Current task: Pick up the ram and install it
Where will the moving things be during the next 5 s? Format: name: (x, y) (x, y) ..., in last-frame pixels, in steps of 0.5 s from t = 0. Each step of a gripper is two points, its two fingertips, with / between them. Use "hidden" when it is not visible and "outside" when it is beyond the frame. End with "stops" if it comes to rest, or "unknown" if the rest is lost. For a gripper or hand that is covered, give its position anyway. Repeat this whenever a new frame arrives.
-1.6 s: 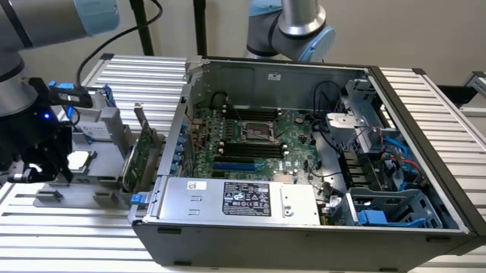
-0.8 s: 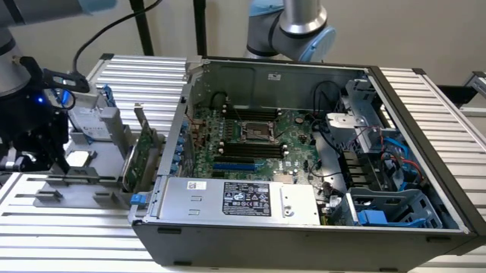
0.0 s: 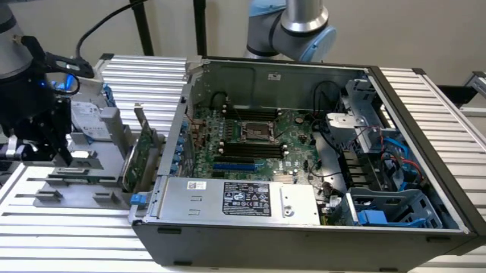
green RAM stick: (61, 162) (68, 157) (76, 152) (85, 147) (96, 141) (108, 135) (120, 129) (134, 127) (150, 127) (166, 127) (182, 127)
gripper: (64, 162)/(64, 162) (70, 157)/(70, 157) (78, 151)/(78, 151) (88, 146)/(88, 146) (100, 141)/(100, 141) (111, 135)/(111, 135) (123, 128)/(123, 128) (139, 126)/(139, 126) (155, 125)/(155, 125) (171, 126)/(171, 126) (186, 126)/(186, 126)

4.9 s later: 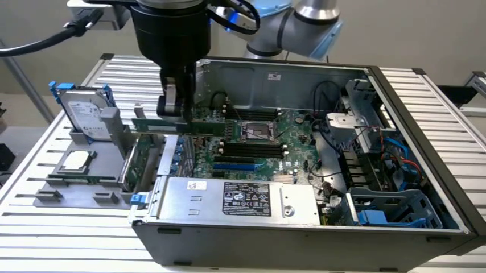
green RAM stick: (179, 127) (195, 127) (211, 126) (226, 126) (239, 123) (246, 118) (250, 113) (252, 108) (255, 107) stops
gripper: (183, 126)/(183, 126) (199, 126)/(199, 126) (215, 126)/(215, 126) (230, 126)/(230, 126) (243, 124)/(243, 124) (251, 119)/(251, 119) (254, 113)/(254, 113) (256, 108)/(256, 108) (258, 106)/(258, 106) stops

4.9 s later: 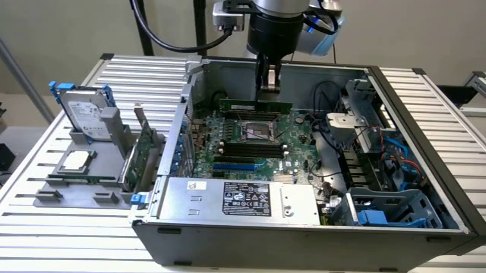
green RAM stick: (256, 107) (256, 107) (256, 108) (255, 111) (255, 114) (256, 118) (257, 121) (256, 124) (256, 127) (256, 130) (256, 133)
gripper: (260, 106)/(260, 106) (260, 106)/(260, 106) (260, 106)/(260, 106) (259, 110)/(259, 110) (259, 114)/(259, 114) (258, 117)/(258, 117) (261, 121)/(261, 121) (261, 124)/(261, 124) (260, 127)/(260, 127) (260, 130)/(260, 130) (259, 132)/(259, 132)

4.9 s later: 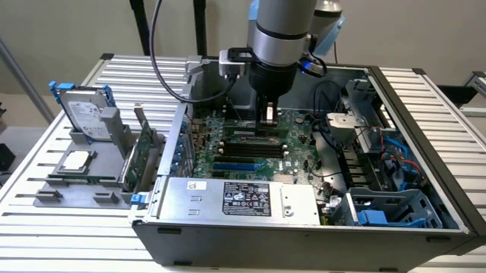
green RAM stick: (256, 132) (255, 136) (255, 139) (255, 143) (254, 146) stops
gripper: (259, 132)/(259, 132) (259, 135)/(259, 135) (258, 138)/(258, 138) (258, 143)/(258, 143) (257, 146)/(257, 146) stops

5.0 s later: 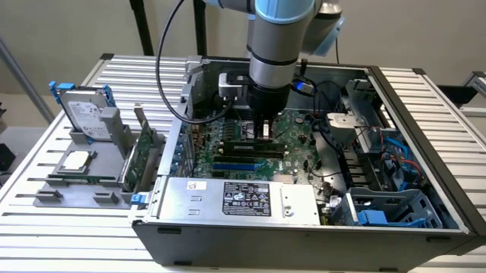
gripper: (258, 147)/(258, 147) (257, 147)/(257, 147) (257, 148)/(257, 148) (257, 148)/(257, 148) (257, 148)/(257, 148) (257, 148)/(257, 148) (257, 149)/(257, 149) (256, 132)/(259, 160) (256, 130)/(259, 158) (256, 125)/(259, 154) (257, 142)/(257, 142)

